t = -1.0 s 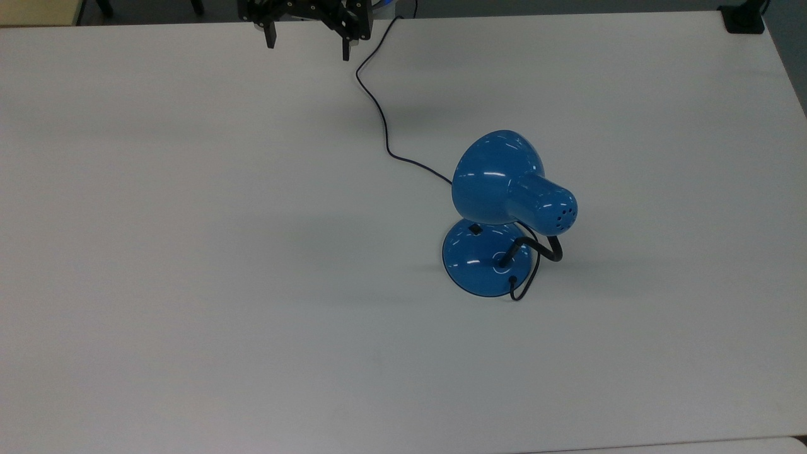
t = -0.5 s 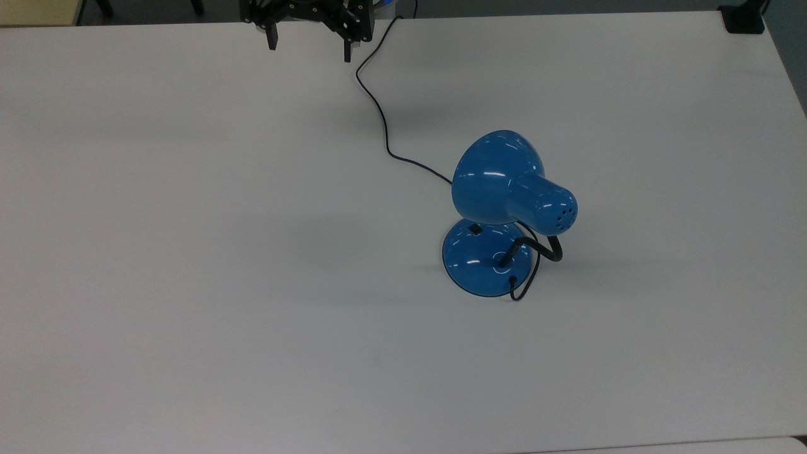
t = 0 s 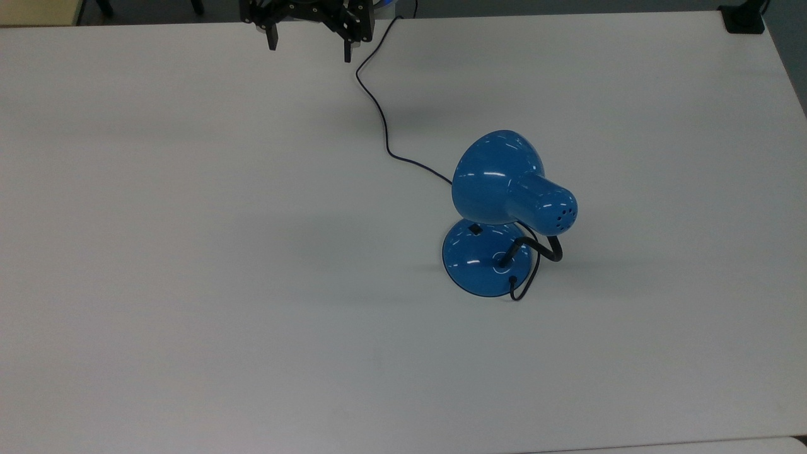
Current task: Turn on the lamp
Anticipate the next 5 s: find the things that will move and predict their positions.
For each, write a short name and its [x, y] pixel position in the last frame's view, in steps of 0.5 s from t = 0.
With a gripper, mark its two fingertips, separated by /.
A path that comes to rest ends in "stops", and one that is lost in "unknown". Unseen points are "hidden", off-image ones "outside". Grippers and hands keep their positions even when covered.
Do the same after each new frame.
gripper: [277, 44]/[345, 58] [304, 57]/[325, 61] [316, 60]/[317, 61] [364, 104]/[364, 104] [419, 171]/[420, 171] [453, 211]/[453, 211] [468, 225]/[468, 225] [475, 232]/[475, 232] [473, 232]/[473, 231] [406, 141]/[408, 141] [331, 75]/[353, 75]

